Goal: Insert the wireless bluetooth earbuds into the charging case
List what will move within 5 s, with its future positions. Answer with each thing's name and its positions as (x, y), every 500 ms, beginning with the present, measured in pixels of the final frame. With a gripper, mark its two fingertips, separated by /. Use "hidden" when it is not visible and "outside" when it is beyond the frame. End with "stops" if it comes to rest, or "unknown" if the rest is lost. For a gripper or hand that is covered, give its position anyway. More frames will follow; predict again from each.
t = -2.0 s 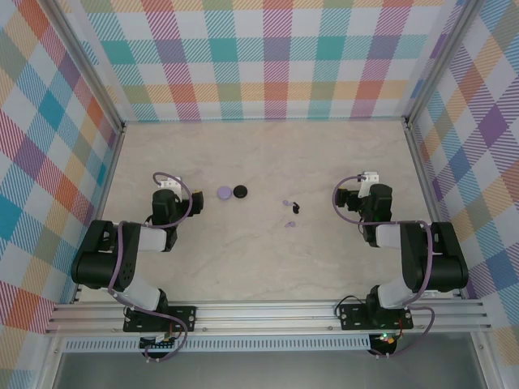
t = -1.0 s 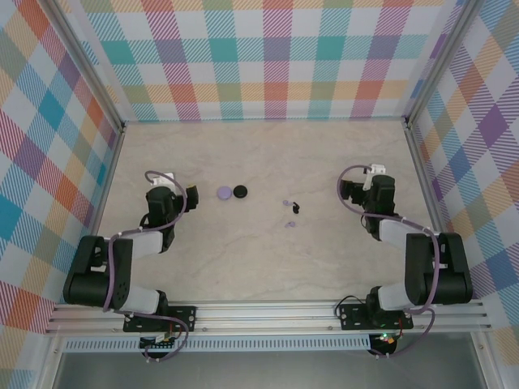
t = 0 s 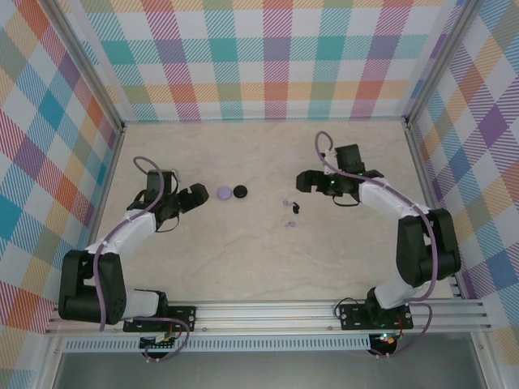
purple charging case: (224, 193) (224, 193) (224, 193) (226, 195) (230, 209) (233, 217) stops
robot's left gripper: (183, 204)/(203, 194) (202, 190)/(215, 183) (215, 187)/(225, 183) (221, 191)/(230, 188) (228, 207)/(236, 205) (221, 205)/(233, 203) (210, 227)/(223, 220) (218, 227)/(228, 218) (223, 225)/(231, 217) (228, 222)/(235, 215) (229, 221)/(235, 215)
robot's right gripper: (298, 184)/(320, 186) (275, 192)/(293, 191) (273, 195)/(291, 195) (273, 198)/(292, 198) (272, 200)/(290, 199) (262, 211)/(278, 210) (246, 211)/(255, 211) (240, 211)/(246, 212) (238, 213)/(243, 214) stops

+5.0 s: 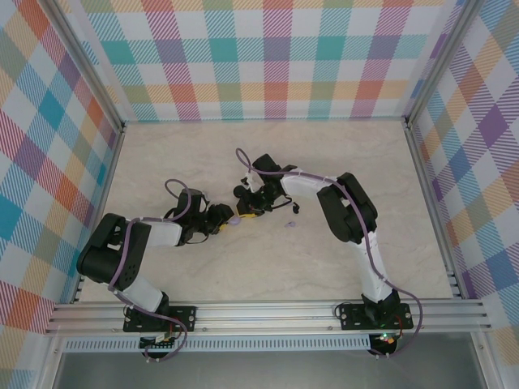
purple charging case: (234, 219) (234, 217) (242, 201) (249, 187) (254, 188) (260, 188) (264, 188) stops
robot's left gripper: (229, 221)/(235, 215) (231, 218)/(234, 215) (233, 207)/(236, 204) (248, 186)/(250, 184) (258, 187)/(260, 187) (260, 188)/(262, 188) (260, 188)/(262, 188) (261, 187)/(263, 187) stops
robot's right gripper: (237, 216)/(241, 217) (238, 215)/(242, 216) (251, 205)/(257, 207) (263, 191)/(270, 193) (263, 188)/(268, 188) (264, 188)/(267, 188) (265, 188)/(267, 188) (265, 186)/(267, 186) stops

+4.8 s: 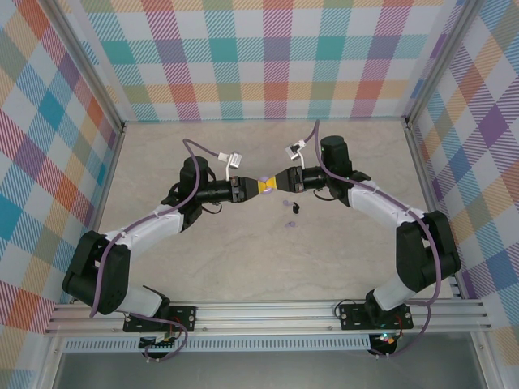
purple charging case: (266, 186) (266, 186) (268, 186) (267, 187) (267, 189) (268, 191) (269, 192) (269, 192) (262, 195) (260, 200) (260, 202)
robot's left gripper: (264, 187)/(266, 187) (265, 188)/(268, 188) (266, 189)/(268, 189) (266, 183)/(268, 186) (266, 183)/(268, 189) (269, 192)/(271, 197) (269, 196)/(271, 201) (268, 194)/(269, 199) (260, 199)/(262, 204) (259, 203)/(261, 208) (258, 204)/(260, 209)
robot's right gripper: (267, 184)/(268, 184) (267, 184)/(268, 184) (269, 185)/(271, 185) (273, 185)/(279, 183) (273, 193)/(280, 188) (272, 188)/(281, 184) (275, 184)/(285, 180) (289, 179)/(305, 176) (291, 204)/(306, 205) (285, 221)/(297, 222) (283, 227)/(295, 229)

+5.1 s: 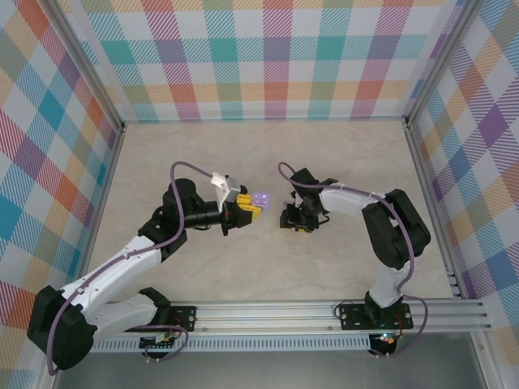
purple earbud: hidden (290, 224) (289, 224) (289, 224) (289, 224) (289, 224) (290, 224) (293, 223) (296, 218) hidden (284, 191)
robot's right gripper: (283, 228)/(295, 230) (280, 223)/(292, 225) (280, 223)/(291, 223) (284, 223)/(293, 222) (285, 223)/(293, 222) (286, 223)/(292, 222) (287, 222)/(292, 222) (288, 221)/(293, 221) (295, 214)/(299, 216) (288, 201)/(293, 202) (283, 190)/(286, 190)

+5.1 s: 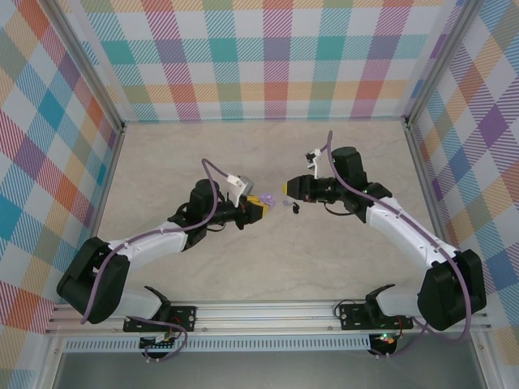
purple earbud: (284, 191) (277, 195) (275, 196) (274, 197) (273, 198) (273, 198) (272, 199) (271, 200) (270, 200) (268, 201) (266, 202)
robot's right gripper: (283, 189)/(286, 190) (277, 192)/(281, 192) (275, 193)/(278, 193) (273, 193)/(277, 193) (273, 193)/(276, 193) (272, 194)/(276, 193) (270, 194)/(274, 193) (268, 194)/(273, 194) (268, 196)/(273, 195) (266, 196)/(275, 195) (274, 192)/(288, 190)

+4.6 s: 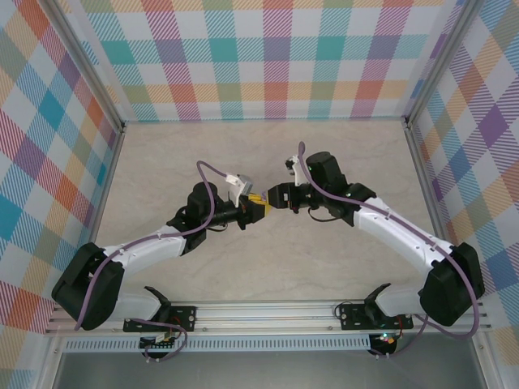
purple charging case: (266, 200) (264, 201) (261, 202) (259, 203) (258, 205) stops
purple earbud: (268, 201) (265, 202) (263, 203) (260, 204) (259, 206) stops
robot's left gripper: (268, 202)/(270, 205) (266, 200)/(269, 204) (263, 204)/(266, 208) (258, 207)/(260, 212) (257, 209)/(259, 214) stops
robot's right gripper: (267, 196)/(278, 195) (278, 190)/(292, 188) (289, 197)/(303, 196) (283, 197)/(292, 197) (280, 201)/(290, 201) (279, 203)/(288, 203) (273, 204)/(282, 204) (272, 201)/(280, 201) (277, 196)/(278, 195) (280, 197)/(282, 196) (280, 201)/(283, 201)

